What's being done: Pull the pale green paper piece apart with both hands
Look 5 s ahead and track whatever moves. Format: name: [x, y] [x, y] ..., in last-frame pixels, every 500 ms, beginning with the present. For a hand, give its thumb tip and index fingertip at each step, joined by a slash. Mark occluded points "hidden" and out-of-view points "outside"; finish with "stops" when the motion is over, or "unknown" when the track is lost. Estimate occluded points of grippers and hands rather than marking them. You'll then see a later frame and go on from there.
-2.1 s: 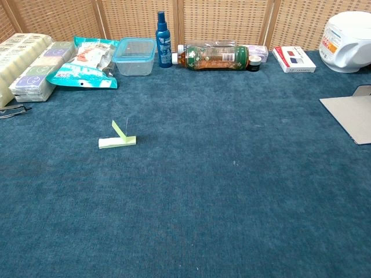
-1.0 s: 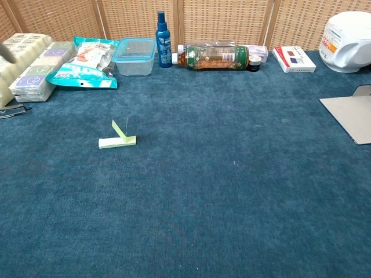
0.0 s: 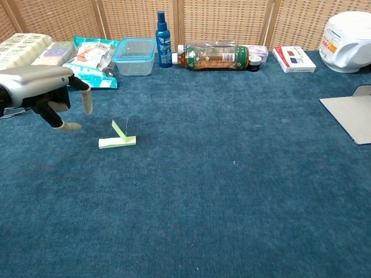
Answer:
pale green sticky note pad: [117, 142] [117, 142] [117, 142] [117, 142] [117, 142] [117, 142] [113, 133] [99, 109] [78, 83] [81, 75] [93, 76]
pale green paper strip: [123, 133] [123, 133] [123, 133] [123, 133] [123, 133] [122, 133] [117, 124] [102, 98] [78, 70] [80, 61] [94, 62]
left robot hand: [81, 127]/[89, 113] [93, 138]/[100, 126] [102, 145]/[108, 132] [104, 148]/[110, 136] [106, 149]/[110, 137] [105, 149]/[109, 140] [100, 138]/[105, 129] [86, 111]/[91, 101] [64, 85]/[70, 71] [66, 76]/[76, 62] [77, 75]/[90, 63]
right robot hand: outside outside outside outside outside outside outside outside outside [314, 108]/[296, 65] [267, 101]/[246, 69]

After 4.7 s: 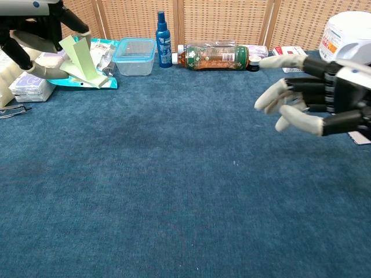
pale green sticky note pad: [84, 74] [99, 78] [111, 86] [124, 95] [131, 101] [132, 104] [133, 106] [136, 109] [138, 108] [138, 111] [140, 115]
pale green paper strip: [84, 60] [100, 63] [114, 72] [128, 82] [136, 89] [137, 92] [138, 94] [141, 98] [143, 97] [144, 100] [146, 104]
left robot hand: [68, 75]/[80, 61] [83, 76]/[97, 65] [95, 85]/[110, 74] [108, 93]/[123, 82] [116, 99]/[131, 89] [117, 101]/[133, 91] [118, 103]/[134, 93] [120, 106]/[137, 97] [123, 105]/[139, 96] [123, 108]/[139, 99] [125, 111]/[139, 102]
right robot hand: [281, 109]/[260, 64] [259, 95]/[238, 72] [248, 92]/[228, 65] [222, 98]/[200, 72] [201, 103]/[179, 79] [192, 107]/[169, 85] [188, 109]/[165, 88] [183, 109]/[160, 88] [179, 113]/[156, 92] [177, 114]/[154, 92] [171, 113]/[149, 90]

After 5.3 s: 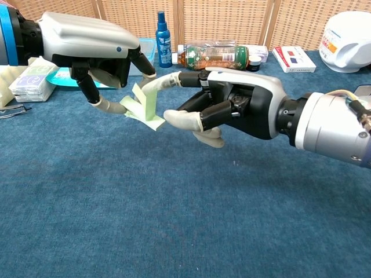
pale green paper strip: [148, 105] [152, 112] [154, 115] [149, 115] [149, 113] [149, 112] [150, 112] [154, 115] [151, 112] [154, 108] [158, 114]
left robot hand: [126, 109]/[137, 100] [126, 109]/[138, 97] [126, 111]/[137, 100] [125, 115]/[137, 104] [125, 114]/[137, 104] [125, 112]/[136, 103] [123, 110]/[135, 103] [123, 111]/[134, 104] [123, 110]/[134, 103] [129, 109]/[139, 101] [132, 115]/[143, 107]
right robot hand: [165, 114]/[143, 91] [163, 118]/[140, 97] [161, 119]/[138, 101] [160, 121]/[138, 98] [160, 124]/[141, 99] [160, 124]/[143, 102] [162, 122]/[143, 105] [161, 118]/[147, 112] [161, 115]/[145, 107] [159, 113]/[144, 103] [160, 114]/[149, 109]

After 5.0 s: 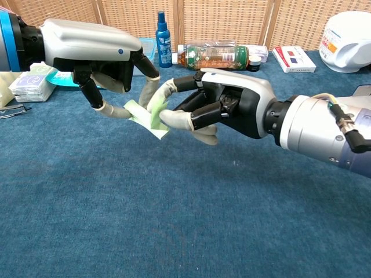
pale green sticky note pad: [146, 119] [147, 121] [140, 116] [131, 122] [110, 120] [88, 108] [86, 103] [107, 115] [125, 126] stops
pale green paper strip: [158, 114] [160, 114] [161, 112] [169, 115] [184, 118] [212, 123] [223, 137] [219, 142] [216, 142] [214, 144] [212, 146]
left robot hand: [132, 115]/[143, 107] [132, 118]/[144, 109] [131, 113]/[140, 108] [122, 117]/[131, 110] [103, 116]/[111, 109] [80, 105]/[86, 98] [76, 99]/[84, 95] [67, 98]/[82, 88] [57, 96]/[76, 79] outside outside
right robot hand: [160, 114]/[149, 109] [159, 113]/[154, 111] [161, 113]/[157, 112] [168, 112]/[163, 112] [181, 109]/[176, 108] [219, 104]/[207, 99] [264, 93]/[249, 71] [299, 80]/[284, 46] [336, 74]/[319, 39] [362, 79]/[343, 43] outside

